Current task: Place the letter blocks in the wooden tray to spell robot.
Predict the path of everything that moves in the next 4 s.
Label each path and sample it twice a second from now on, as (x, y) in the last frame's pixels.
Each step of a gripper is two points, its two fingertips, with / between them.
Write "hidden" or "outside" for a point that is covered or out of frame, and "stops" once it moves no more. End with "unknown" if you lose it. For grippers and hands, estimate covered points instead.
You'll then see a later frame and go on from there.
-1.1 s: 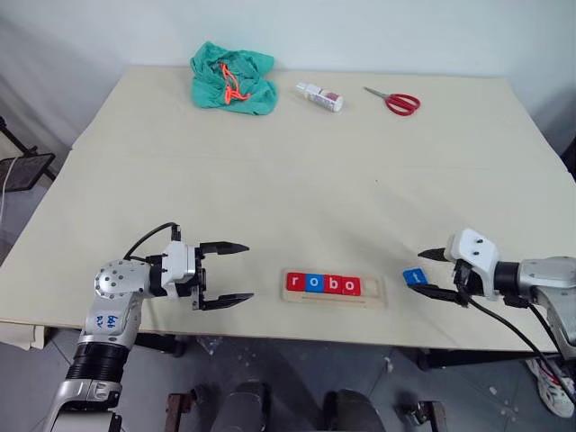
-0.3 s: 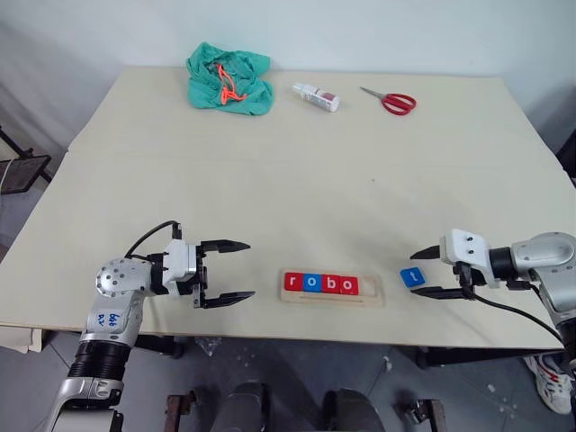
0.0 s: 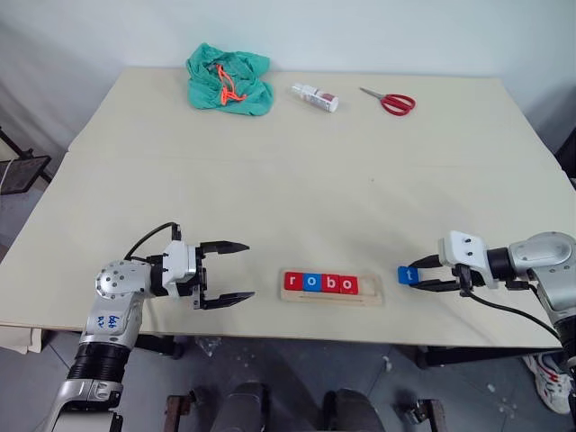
blue letter t block: (408, 275) (380, 278) (375, 282) (371, 286) stops
left gripper: (249, 247)/(255, 293) (252, 249)/(256, 294) (252, 250)/(255, 296) (251, 251)/(254, 297) (252, 250)/(255, 295) (252, 249)/(256, 294) (251, 247)/(255, 292) (234, 232)/(244, 274) (209, 216)/(225, 256)
right gripper: (408, 266)/(409, 285) (382, 269)/(379, 288) (377, 271)/(374, 295) (372, 273)/(370, 302) (385, 263)/(378, 301) (385, 272)/(381, 292) (380, 279)/(380, 282) (400, 266)/(397, 283) (436, 257)/(429, 292)

